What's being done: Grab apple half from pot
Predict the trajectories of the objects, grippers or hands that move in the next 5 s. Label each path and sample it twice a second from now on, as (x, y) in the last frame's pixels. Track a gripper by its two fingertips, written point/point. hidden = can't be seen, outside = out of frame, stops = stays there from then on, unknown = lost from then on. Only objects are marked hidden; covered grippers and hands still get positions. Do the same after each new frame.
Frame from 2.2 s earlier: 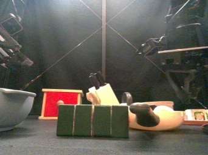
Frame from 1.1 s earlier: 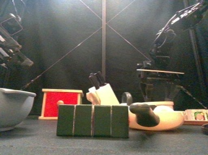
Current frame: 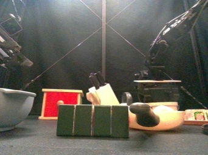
cream pot: (159, 112) (158, 112) (158, 112) (159, 112) (161, 112) (162, 112) (164, 113) (165, 113) (164, 112) (163, 112) (162, 112)
right gripper: (150, 117)/(168, 118) (145, 101)/(162, 102) (160, 104)/(167, 105) (160, 108)/(168, 109) (160, 112)/(169, 113) (159, 116)/(170, 117) (160, 116)/(171, 117) (161, 117)/(172, 118) (159, 117)/(169, 117) (157, 117)/(166, 117) (153, 109)/(158, 109)

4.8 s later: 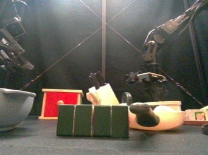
cream pot: (162, 112) (162, 112) (162, 112) (162, 112) (162, 112) (163, 112) (164, 112) (165, 112) (166, 112) (167, 112) (165, 112)
right gripper: (154, 111)/(159, 112) (153, 104)/(157, 105) (157, 102)/(162, 102) (159, 106)/(167, 106) (161, 110)/(171, 110) (160, 111)/(171, 112) (161, 113)/(171, 113) (159, 104)/(170, 104) (162, 108)/(174, 108) (164, 113)/(176, 112) (162, 111)/(173, 111)

